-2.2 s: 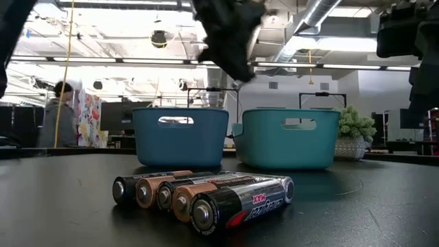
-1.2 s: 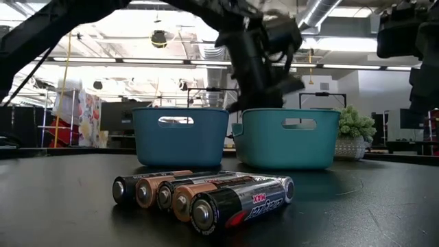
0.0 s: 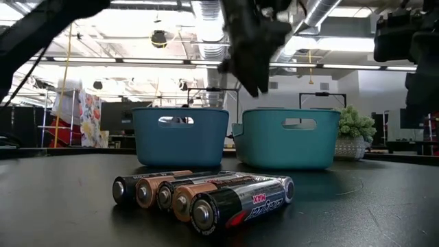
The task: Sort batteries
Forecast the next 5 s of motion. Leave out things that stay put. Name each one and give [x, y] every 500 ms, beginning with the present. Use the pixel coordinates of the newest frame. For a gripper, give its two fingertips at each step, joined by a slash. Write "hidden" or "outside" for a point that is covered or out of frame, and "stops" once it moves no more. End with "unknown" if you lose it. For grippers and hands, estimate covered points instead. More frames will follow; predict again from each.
left gripper: [254, 96]/[265, 93] [232, 58]/[237, 55] [173, 61]/[178, 58] [101, 76]/[105, 74] [78, 87]/[83, 85] [81, 87]/[87, 85] [72, 82]/[79, 79] [58, 78]/[65, 74] [56, 77]/[62, 73] stops
right gripper: [407, 121]/[416, 123] [399, 112]/[407, 115] [364, 100]/[371, 104] [309, 88]/[316, 91] [307, 68]/[313, 70] [331, 61]/[340, 63] [300, 88]/[313, 93] [236, 131]/[254, 141] [255, 144]/[275, 155] [345, 164]/[372, 165] [337, 159]/[430, 168]

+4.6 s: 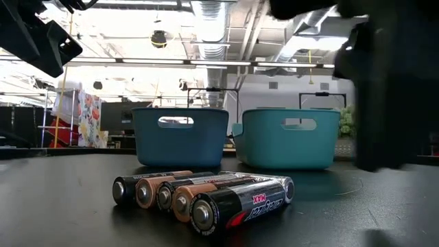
black battery: [146, 187] [146, 187] [146, 187] [146, 187] [144, 187] [132, 183] [118, 179] [108, 177] stops
copper and black battery: [171, 189] [171, 189] [171, 189] [171, 189] [169, 188] [155, 185] [135, 180] stops
silver and black Energizer battery: [195, 191] [195, 191] [195, 191] [195, 191] [193, 191] [177, 188] [155, 183] stops
copper and black battery: [213, 198] [213, 198] [213, 198] [213, 198] [212, 197] [204, 193] [186, 189] [204, 193] [206, 194] [193, 191] [191, 191]
silver and black Energizer battery: [238, 205] [238, 205] [238, 205] [238, 205] [245, 207] [272, 216] [262, 215] [251, 130] [262, 40] [320, 29] [295, 45]
silver Energizer battery: [258, 186] [258, 186] [258, 186] [258, 186] [259, 185] [264, 183] hidden [292, 177] [302, 175] [311, 173] [318, 171]
left gripper: [55, 78]/[62, 73] [54, 78]/[60, 74] [53, 78]/[60, 75] [53, 78]/[60, 75] [53, 78]/[60, 75] [53, 79]/[60, 75] [52, 79]/[59, 75] [57, 80]/[64, 77] [78, 84]/[84, 81] [86, 118]/[92, 115] [104, 116]/[111, 113]
right gripper: [366, 169]/[394, 167] [330, 157]/[438, 168] [271, 141]/[396, 159] [246, 160]/[358, 184] [232, 181]/[340, 213] [240, 210]/[332, 245] [259, 215]/[296, 235] [252, 129]/[276, 143] [264, 38]/[271, 41] [322, 28]/[329, 27] [294, 45]/[300, 45]

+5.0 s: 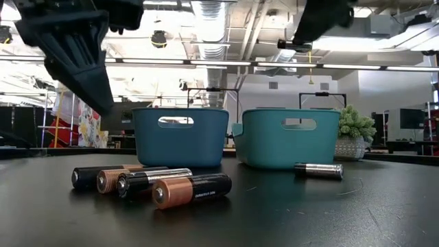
black battery: [107, 176] [108, 176] [107, 176] [106, 176] [106, 176] [106, 176] [106, 176] [104, 176] [102, 176] [97, 175] [100, 110]
silver and black Energizer battery: [295, 45] [280, 97] hidden hidden hidden hidden hidden hidden hidden hidden hidden
left gripper: [104, 116]/[111, 113] [106, 107]/[119, 95] [106, 108]/[117, 96] [105, 109]/[115, 98] [102, 109]/[110, 102] [104, 108]/[112, 99] [104, 123]/[117, 108] [104, 143]/[118, 135] [105, 163]/[119, 163] [104, 177]/[119, 180] [116, 116]/[124, 118]
right gripper: [294, 45]/[300, 45] [279, 98]/[285, 98] [281, 123]/[287, 124] [277, 127]/[284, 129] [266, 98]/[273, 105] [341, 25]/[350, 23] [416, 60]/[423, 63] [419, 57]/[428, 61] [421, 55]/[434, 59] stops

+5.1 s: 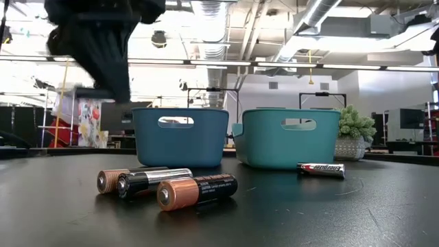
black battery: [101, 94] [173, 85] hidden hidden hidden hidden hidden hidden hidden hidden hidden
silver Energizer battery: [321, 170] [321, 170] [321, 170] [321, 170] [321, 170] [321, 170] [321, 170] [321, 170] [336, 135] [343, 87] [301, 95]
left gripper: [119, 101]/[126, 102] [180, 89]/[185, 89] [185, 107]/[195, 106] [188, 121]/[203, 120] [188, 121]/[203, 120] [187, 120]/[203, 118] [185, 119]/[201, 117] [184, 120]/[200, 118] [185, 118]/[201, 116] [184, 97]/[199, 92] [175, 52]/[189, 40]
right gripper: [423, 53]/[436, 58] [402, 47]/[421, 56] [406, 65]/[419, 71] [411, 94]/[421, 98] [408, 156]/[425, 163] [364, 172]/[375, 179] [330, 172]/[338, 181] [312, 170]/[318, 177] [331, 137]/[336, 141] [342, 89]/[347, 92] [300, 94]/[304, 96]

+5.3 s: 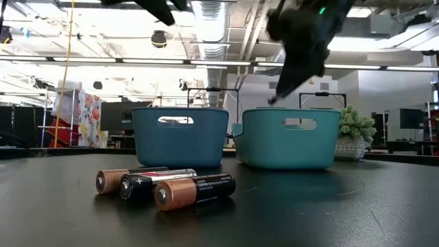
copper and black battery: [132, 180] [132, 180] [132, 180] [132, 180] [132, 180] [127, 180] [122, 179] [122, 153] [126, 109] [130, 65] hidden
left gripper: [170, 25]/[183, 10] [125, 27]/[139, 10] [98, 37]/[112, 19] [104, 48]/[118, 33] [136, 104]/[154, 93] [137, 140]/[155, 137] [129, 169]/[144, 173] [127, 155]/[140, 161] [131, 113]/[140, 116] [134, 70]/[141, 72] [144, 74]/[150, 75]
right gripper: [275, 97]/[279, 99] [279, 122]/[285, 124] [281, 130]/[289, 132] [286, 105]/[294, 111] [323, 44]/[330, 46] [353, 34]/[360, 35] [379, 39]/[387, 41] [392, 58]/[401, 60] [397, 85]/[408, 88] [401, 113]/[416, 116] [408, 132]/[423, 136]

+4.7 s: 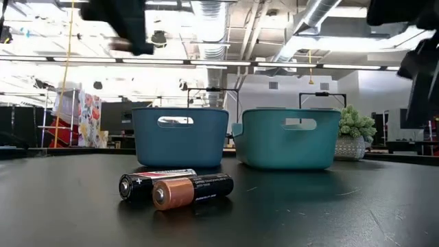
copper and black battery: [193, 191] [193, 191] [193, 191] [193, 191] [193, 191] [193, 191] [193, 191] [193, 191] [198, 191] [222, 191] [247, 191]
left gripper: [135, 54]/[141, 54] [150, 88]/[156, 89] [164, 123]/[171, 123] [175, 143]/[182, 143] [177, 143]/[187, 142] [175, 143]/[190, 142] [180, 93]/[190, 85] [131, 44]/[136, 31] [52, 56]/[56, 41] outside outside
right gripper: [403, 124]/[418, 127] [411, 138]/[426, 142] [419, 152]/[434, 157] [423, 160]/[438, 166] [429, 159]/[438, 165] [434, 155]/[438, 161] [409, 144]/[426, 150] [299, 108]/[309, 111] [251, 115]/[292, 105] [218, 152]/[254, 154] [186, 190]/[216, 203]

